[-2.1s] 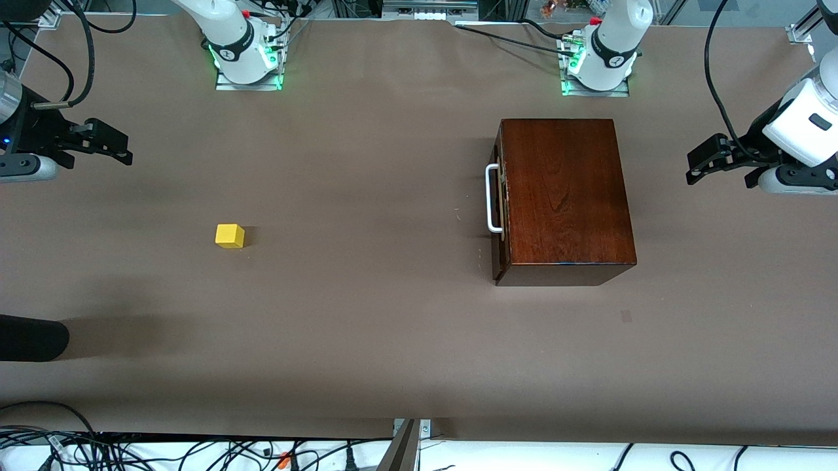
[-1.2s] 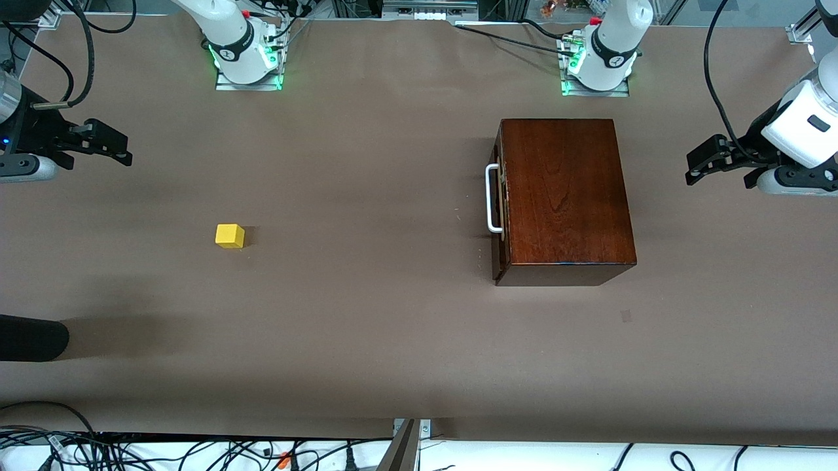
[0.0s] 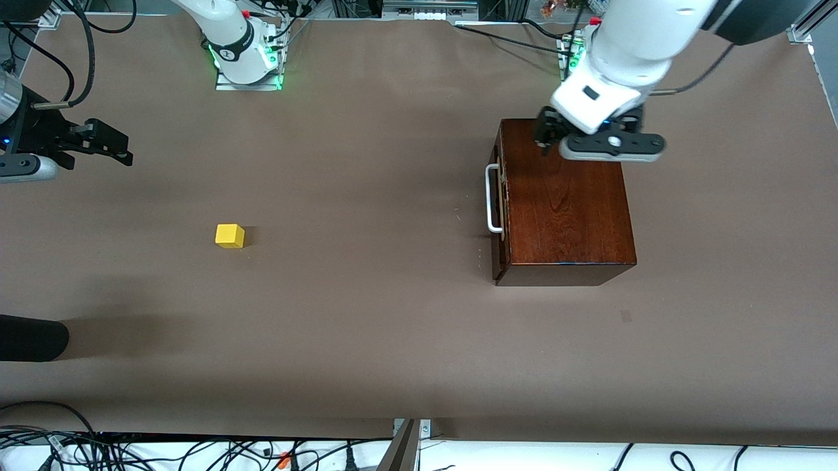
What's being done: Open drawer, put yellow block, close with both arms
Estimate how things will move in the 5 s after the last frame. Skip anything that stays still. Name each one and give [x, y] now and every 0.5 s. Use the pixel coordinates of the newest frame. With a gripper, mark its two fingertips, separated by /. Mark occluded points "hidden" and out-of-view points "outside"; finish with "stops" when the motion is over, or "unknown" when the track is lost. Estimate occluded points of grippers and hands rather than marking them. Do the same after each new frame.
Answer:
robot's left gripper: [544, 151]/[596, 153] [491, 134]/[541, 136] [457, 128]/[503, 126] [460, 139]/[506, 137] [454, 151]/[499, 151] [441, 168]/[483, 170] [448, 182]/[487, 184] [457, 194]/[494, 193] [462, 199]/[498, 198] [456, 206]/[491, 203] [450, 205]/[485, 203]

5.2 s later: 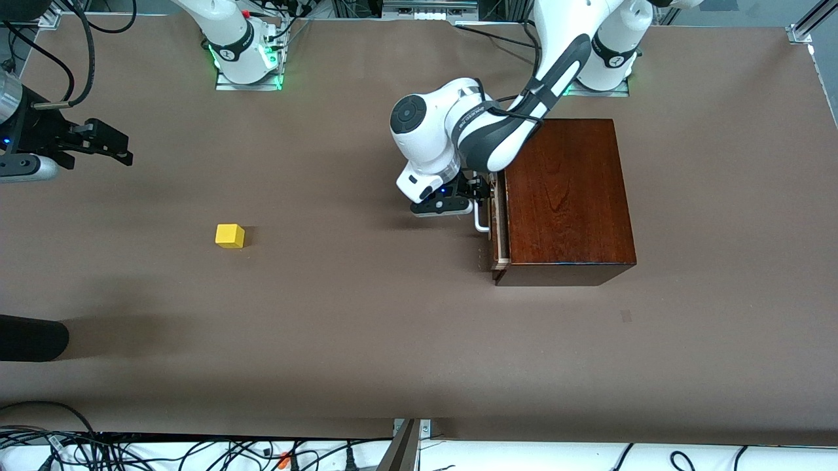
wooden drawer with white handle: [543, 199] [532, 199] [515, 199] [503, 199] stops
robot's left gripper: [443, 205]/[478, 202] [431, 205]/[466, 202] [415, 204]/[451, 201] [403, 203]/[438, 200] [394, 202]/[430, 199] [393, 202]/[433, 198] [479, 212]/[526, 204] [542, 236]/[591, 229] [624, 220]/[676, 222] [624, 206]/[676, 211] [632, 200]/[684, 207]
robot's right gripper: [76, 164]/[129, 161] [74, 164]/[127, 161] [73, 164]/[126, 161] [81, 172]/[133, 169] [80, 181]/[132, 179] [90, 192]/[140, 191] [121, 201]/[168, 198] [160, 210]/[201, 208] [190, 224]/[226, 223] [206, 232]/[240, 231] [214, 236]/[248, 235]

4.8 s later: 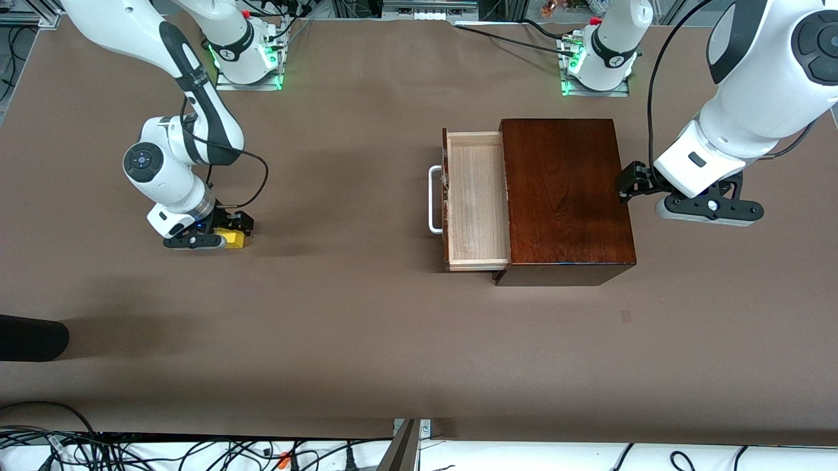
yellow block: [230, 237] [231, 237] [233, 237] [232, 239] [255, 224] [331, 191] [435, 161] [465, 166] [467, 173] [467, 179] [465, 186]
robot's left gripper: [623, 201]/[674, 206] [654, 195]/[707, 202] [682, 176]/[738, 183] [687, 162]/[744, 170] [697, 162]/[754, 171] [688, 168]/[744, 177] stops
robot's right gripper: [212, 234]/[246, 233] [215, 236]/[248, 235] [218, 236]/[247, 235] [221, 240]/[241, 239] [227, 235]/[249, 230] [319, 185]/[341, 169] [424, 168]/[438, 148] [463, 175]/[470, 156] [464, 184]/[469, 165] [467, 186]/[472, 167] [468, 197]/[471, 178]

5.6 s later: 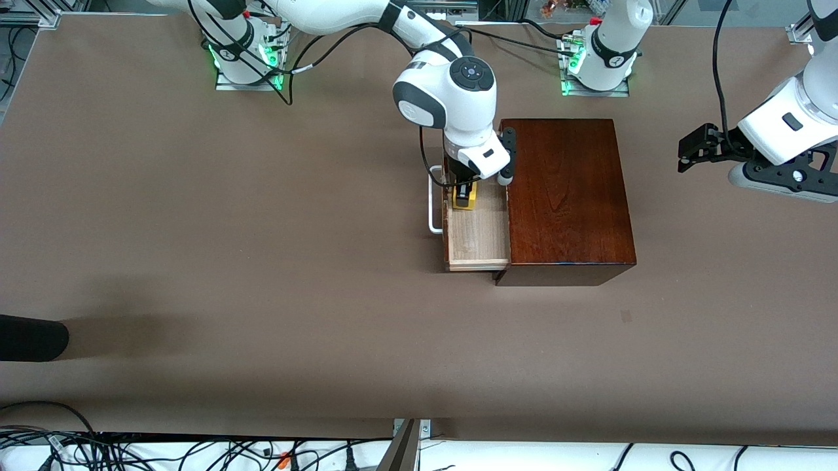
robot's left gripper: [682, 167]/[737, 178] [679, 167]/[734, 178] [678, 166]/[734, 178] [678, 166]/[734, 178] [678, 166]/[734, 177] [670, 164]/[726, 177] [618, 147]/[672, 167] [550, 119]/[596, 148] [457, 96]/[485, 134] [431, 111]/[435, 153] [425, 145]/[422, 183]
robot's right gripper: [463, 205]/[465, 187] [463, 206]/[465, 187] [462, 210]/[466, 179] [429, 190]/[444, 154] [302, 216]/[338, 180] [203, 201]/[249, 169] [165, 164]/[215, 145] [127, 159]/[177, 148] [97, 161]/[147, 154] [89, 166]/[141, 159] [88, 168]/[140, 161]

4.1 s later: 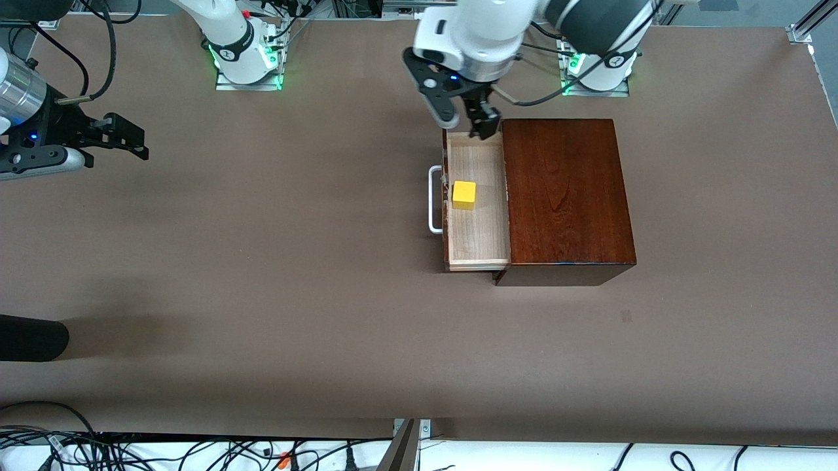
yellow block: [463, 195] [463, 195] [463, 195] [463, 195] [463, 195] [463, 195] [471, 195] [489, 194] hidden hidden hidden
wooden drawer with white handle: [498, 199] [498, 199] [498, 199] [498, 199] [498, 199] [498, 199] [504, 199] [522, 199] [543, 199] [554, 199] [555, 199]
robot's left gripper: [447, 93]/[472, 133] [429, 116]/[430, 158] [426, 152]/[423, 189] [430, 165]/[425, 200] [431, 169]/[426, 203] [438, 172]/[433, 206] [445, 171]/[441, 206] [463, 177]/[461, 213] [488, 181]/[490, 218] [500, 184]/[503, 220] [491, 186]/[501, 223]
robot's right gripper: [94, 163]/[145, 156] [89, 166]/[141, 160] [87, 171]/[139, 165] stops

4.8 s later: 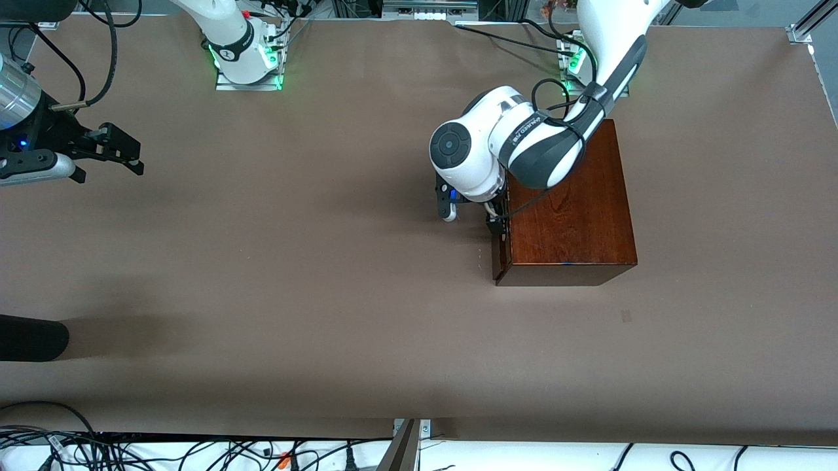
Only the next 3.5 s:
robot's left gripper: [500, 184]/[503, 221] [469, 178]/[489, 211] [459, 164]/[492, 189] [505, 163]/[552, 184] [538, 162]/[593, 165] [629, 155]/[685, 153] [689, 155]/[745, 153] [695, 159]/[752, 160]

